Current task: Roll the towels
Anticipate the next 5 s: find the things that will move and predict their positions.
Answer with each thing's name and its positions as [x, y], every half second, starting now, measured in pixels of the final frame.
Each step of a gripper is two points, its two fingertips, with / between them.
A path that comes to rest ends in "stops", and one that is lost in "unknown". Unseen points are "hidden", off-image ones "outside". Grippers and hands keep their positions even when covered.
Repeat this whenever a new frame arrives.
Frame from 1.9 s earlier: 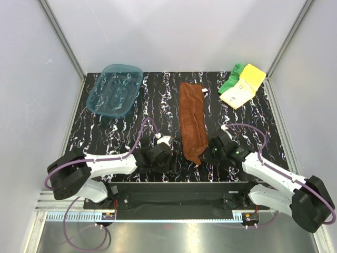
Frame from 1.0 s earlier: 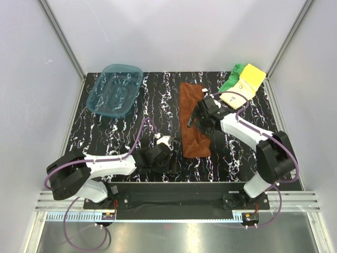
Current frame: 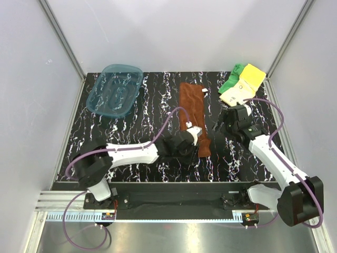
brown towel: [194, 121] [194, 121] [194, 121] [194, 121] [194, 121] [193, 125] [190, 131] [189, 131] [189, 131] [188, 131] [186, 132]
robot's left gripper: [195, 158]/[199, 160] [187, 141]/[190, 142] [178, 135]/[188, 138] [177, 157]/[187, 160] [185, 155]/[192, 156] [184, 162]/[184, 162] [174, 168]/[182, 169] [155, 162]/[170, 160] [145, 162]/[160, 160] [143, 163]/[157, 161] [140, 162]/[155, 160]
robot's right gripper: [213, 127]/[226, 134] [215, 128]/[228, 135] [211, 133]/[223, 138] [205, 147]/[215, 153] [205, 151]/[209, 153] [208, 155]/[208, 156] [199, 156]/[210, 159] [183, 170]/[194, 165] [178, 172]/[191, 164] [177, 170]/[186, 165] [171, 174]/[174, 173]

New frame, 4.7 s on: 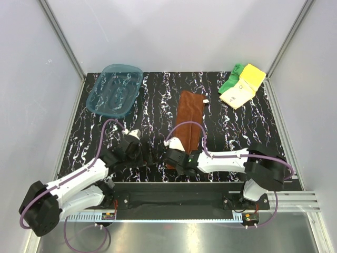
brown towel: [187, 130] [185, 134] [182, 138] [181, 141] [181, 140] [182, 138] [183, 137] [183, 136] stops
robot's left gripper: [142, 163]/[157, 161] [139, 161]/[154, 159] [137, 156]/[152, 154] [146, 158]/[159, 157] [161, 153]/[172, 155] [165, 155]/[176, 157] [167, 157]/[177, 159] [165, 153]/[176, 154] [166, 149]/[177, 149] stops
robot's right gripper: [180, 168]/[183, 166] [162, 175]/[164, 174] [168, 167]/[170, 167] [170, 161]/[175, 161] [170, 159]/[180, 159] [171, 154]/[182, 154] [177, 148]/[190, 147] [177, 160]/[188, 153] [168, 164]/[178, 155] [167, 166]/[177, 156] [173, 162]/[177, 157]

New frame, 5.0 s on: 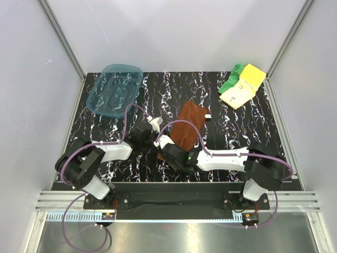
brown towel: [184, 134] [184, 133] [184, 133] [180, 143] [177, 152] [178, 153] [176, 152] [177, 151] [177, 150] [178, 150] [180, 148]
robot's left gripper: [168, 149]/[178, 148] [168, 149]/[178, 148] [165, 149]/[175, 149] [163, 155]/[174, 154] [160, 151]/[171, 151] [149, 140]/[162, 139] [145, 146]/[158, 145] [152, 150]/[163, 149] [162, 151]/[173, 151] [166, 149]/[177, 149] [170, 150]/[180, 149]
robot's right gripper: [173, 162]/[177, 158] [169, 167]/[177, 159] [173, 162]/[176, 159] [167, 174]/[170, 172] [164, 168]/[167, 168] [165, 173]/[167, 173] [162, 165]/[163, 166] [163, 163]/[164, 164] [165, 161]/[167, 162] [178, 156]/[188, 160] [166, 166]/[178, 159]

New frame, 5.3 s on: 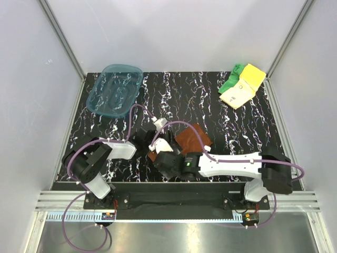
robot's left gripper: [173, 150]/[182, 149] [175, 149]/[184, 149] [176, 149]/[184, 148] [175, 149]/[183, 148] [172, 147]/[180, 145] [158, 135]/[168, 133] [150, 137]/[162, 136] [149, 141]/[161, 139] [151, 144]/[162, 142] [154, 145]/[164, 143] [153, 147]/[165, 145]
robot's right gripper: [165, 170]/[176, 160] [155, 170]/[164, 158] [154, 168]/[164, 157] [163, 174]/[172, 164] [167, 171]/[170, 169] [168, 167]/[170, 165] [168, 160]/[170, 159] [165, 156]/[166, 157] [164, 156]/[165, 157] [161, 153]/[162, 154] [163, 156]/[163, 157]

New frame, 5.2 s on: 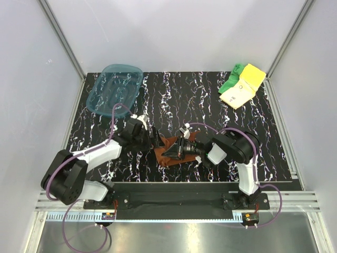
robot's left gripper: [151, 148]/[164, 145] [158, 148]/[162, 147] [155, 146]/[159, 146] [159, 146]/[166, 147] [158, 142]/[166, 145] [158, 141]/[171, 148] [165, 138]/[182, 144] [155, 132]/[173, 134] [131, 141]/[148, 137] [141, 148]/[156, 144] [146, 145]/[160, 141]
robot's right gripper: [163, 156]/[163, 156] [161, 157]/[162, 158] [163, 155]/[166, 156] [177, 151]/[182, 148] [186, 156]/[191, 153] [190, 158]/[196, 154] [194, 156]/[200, 151] [190, 154]/[197, 150] [171, 147]/[175, 147] [162, 145]/[166, 145] [171, 150]/[174, 150]

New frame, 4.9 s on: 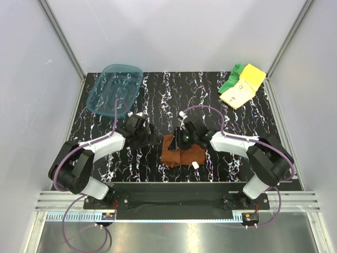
brown towel: [183, 151] [184, 152] [187, 151] [189, 150] [187, 150] [182, 151] [181, 149] [182, 148] [183, 146] stops
robot's left gripper: [144, 146]/[158, 143] [153, 144]/[168, 142] [157, 146]/[171, 144] [164, 146]/[179, 145] [171, 141]/[186, 140] [168, 141]/[183, 140] [163, 149]/[178, 148] [172, 149]/[175, 148] [168, 141]/[171, 142] [171, 141]/[175, 142] [171, 142]/[175, 143]
robot's right gripper: [169, 149]/[172, 149] [175, 151]/[179, 151] [182, 148]/[185, 149] [187, 149]/[190, 150] [184, 149]/[187, 151] [180, 148]/[183, 150] [182, 147]/[185, 149] [184, 149]/[188, 150] [194, 146]/[199, 148] [194, 153]/[198, 154] [188, 150]/[192, 152]

